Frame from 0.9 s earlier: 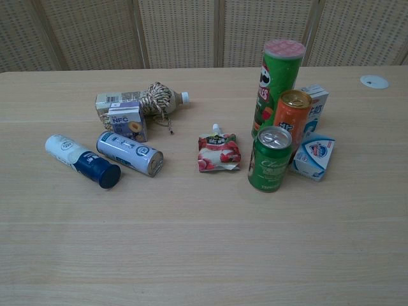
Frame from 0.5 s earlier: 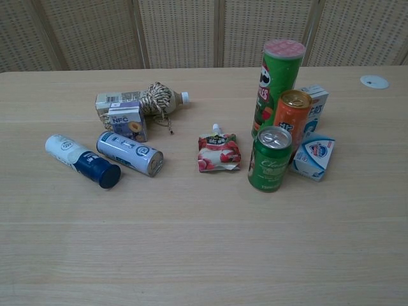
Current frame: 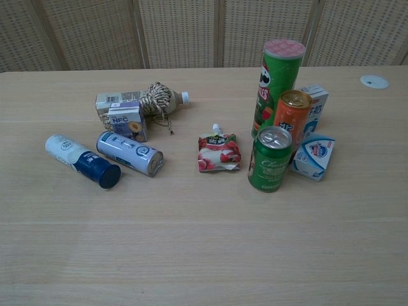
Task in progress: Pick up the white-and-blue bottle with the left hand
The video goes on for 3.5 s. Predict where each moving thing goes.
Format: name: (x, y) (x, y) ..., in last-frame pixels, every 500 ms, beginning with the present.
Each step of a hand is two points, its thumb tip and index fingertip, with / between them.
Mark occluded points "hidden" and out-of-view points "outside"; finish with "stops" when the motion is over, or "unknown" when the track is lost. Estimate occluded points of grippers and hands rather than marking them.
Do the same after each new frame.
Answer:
white-and-blue bottle: (83, 161) (83, 161) (83, 161) (83, 161) (81, 161) (66, 166) (45, 141) (13, 56)
left robot hand: outside (33, 152)/(47, 119) (66, 159)/(77, 128) (78, 171)/(88, 141) (85, 180)/(94, 152) (83, 184)/(89, 159) (75, 152)/(73, 124) (47, 71)/(35, 35)

